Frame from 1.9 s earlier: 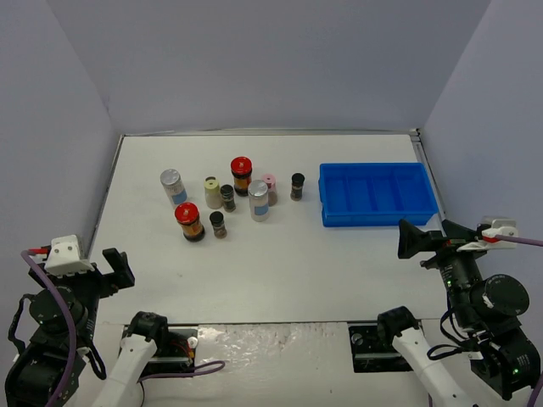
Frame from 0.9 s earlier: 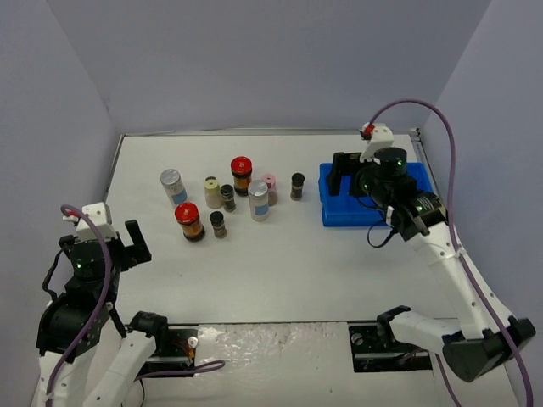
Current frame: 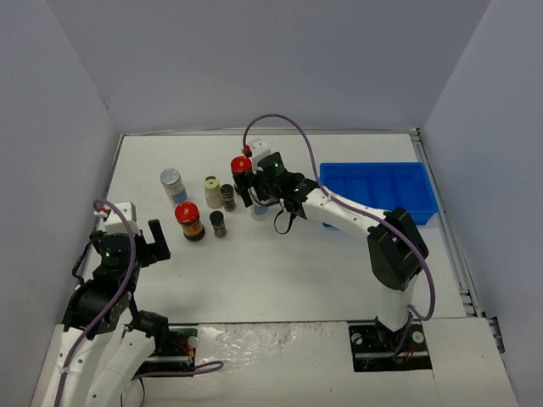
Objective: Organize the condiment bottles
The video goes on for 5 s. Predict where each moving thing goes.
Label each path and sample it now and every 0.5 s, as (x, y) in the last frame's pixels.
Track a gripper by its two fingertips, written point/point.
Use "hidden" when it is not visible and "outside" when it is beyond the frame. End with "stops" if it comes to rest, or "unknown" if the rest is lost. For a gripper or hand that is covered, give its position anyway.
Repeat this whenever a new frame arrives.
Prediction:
silver-lidded jar with blue label: (259, 200) (259, 200) (259, 200) (261, 203) (333, 161) (397, 167) (420, 165) (415, 169) (412, 172) (412, 172) hidden
robot's left gripper: (128, 245)/(162, 238) (128, 245)/(162, 238) (128, 245)/(162, 238) (127, 245)/(162, 238) (127, 245)/(161, 237) (125, 246)/(160, 238) (127, 246)/(161, 238) (128, 245)/(162, 237) (133, 244)/(167, 237) (150, 214)/(181, 204) (153, 177)/(182, 168)
robot's right gripper: (242, 194)/(266, 179) (241, 192)/(262, 180) (242, 194)/(258, 185) (248, 195)/(261, 188) (330, 142)/(348, 140) (413, 141)/(430, 145) (416, 144)/(432, 149) (410, 154)/(425, 159) (403, 154)/(424, 160) (406, 123)/(436, 134) (367, 144)/(396, 152)

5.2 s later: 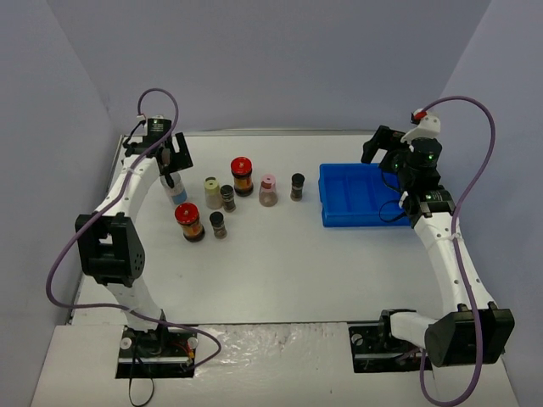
silver-lidded jar with blue label: (174, 188) (174, 188) (178, 180) (222, 186) (274, 212) (285, 223) (286, 223) (286, 223) (287, 223) (293, 221) (384, 171)
robot's left gripper: (157, 174)/(185, 165) (166, 181)/(182, 176) (156, 173)/(172, 169) (216, 175)/(234, 178) (278, 202)/(293, 209) (277, 206)/(304, 218) (220, 186)/(253, 191) (135, 219)/(171, 213) (129, 242)/(163, 236) (131, 239)/(166, 233) (133, 236)/(167, 231)
robot's right gripper: (364, 144)/(394, 151) (358, 148)/(388, 153) (354, 150)/(385, 152) (351, 155)/(381, 154) (354, 164)/(385, 162) (353, 177)/(384, 175) (317, 190)/(345, 182) (278, 212)/(305, 199) (270, 220)/(294, 207) (278, 218)/(292, 210) (372, 160)/(390, 162)

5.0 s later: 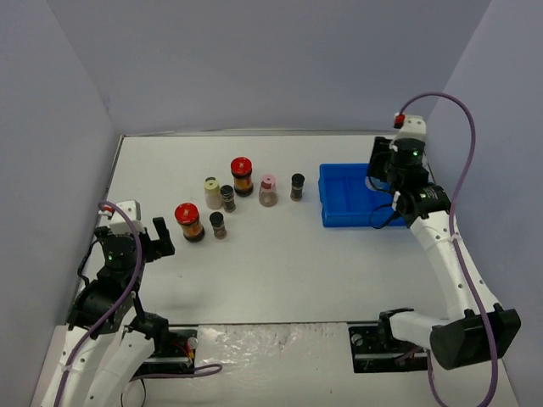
silver-lidded jar with blue label: (384, 171) (418, 183) (424, 181) (418, 191) (418, 191) hidden (418, 191) (418, 191) (418, 191) hidden (418, 191)
small black-capped spice bottle: (297, 187) (297, 187) (297, 187) (297, 187) (297, 187) (297, 187) (297, 187) (297, 187) (312, 176) (368, 143) (390, 169)
robot's right gripper: (372, 160)/(391, 162) (412, 171)/(429, 176) (420, 166)/(436, 173) (413, 178)/(428, 184) (409, 174)/(435, 184) (356, 147)/(386, 148) (292, 173)/(316, 163) (285, 184)/(302, 176) (290, 182)/(298, 178) (365, 139)/(376, 139) (385, 166)/(395, 168)

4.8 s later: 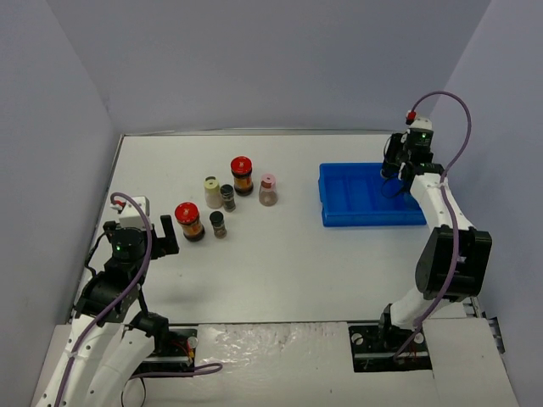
small black-capped spice bottle: (391, 165) (387, 176) (385, 179) (385, 179) hidden hidden (385, 179) stops
small black-capped spice bottle: (218, 225) (218, 225) (218, 225) (218, 225) (218, 225) (218, 225) (218, 225) (257, 204) (306, 179) (370, 180) (390, 184)
robot's right gripper: (386, 161)/(396, 163) (381, 174)/(390, 176) (380, 173)/(389, 175) (367, 166)/(389, 169) (299, 155)/(324, 146) (221, 221)/(238, 201) (204, 228)/(219, 209) (213, 226)/(219, 219) (289, 179)/(298, 175) (387, 171)/(398, 174) (387, 179)/(397, 182)

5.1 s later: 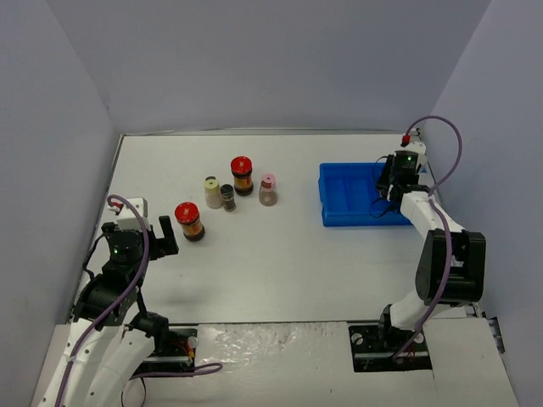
small black-capped spice bottle: (228, 198) (228, 198) (228, 198) (228, 198) (228, 198) (228, 198) (228, 198) (238, 201) (285, 201) (366, 189) (392, 193)
robot's right gripper: (385, 180)/(395, 183) (382, 183)/(391, 185) (376, 184)/(395, 189) (355, 160)/(380, 163) (259, 172)/(282, 159) (220, 198)/(237, 182) (215, 206)/(228, 193) (222, 202)/(228, 196) (274, 182)/(283, 177) (373, 179)/(383, 181) (389, 185)/(399, 188)

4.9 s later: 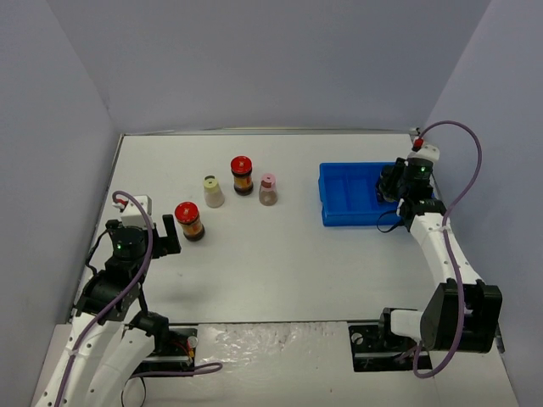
small black-capped spice bottle: (393, 191) (391, 200) (389, 204) hidden (389, 204) (389, 204) hidden hidden (389, 204) stops
pink-capped shaker: (268, 191) (268, 191) (268, 191) (268, 191) (268, 191) (268, 191) (271, 192) (307, 167) (346, 165) (358, 175) (356, 178)
robot's right gripper: (391, 182)/(401, 186) (386, 197)/(396, 200) (380, 198)/(399, 206) (337, 161)/(366, 160) (271, 178)/(295, 166) (252, 190)/(272, 177) (259, 189)/(268, 182) (289, 162)/(301, 157) (353, 153)/(367, 154) (353, 168)/(365, 169) (351, 172)/(363, 174)

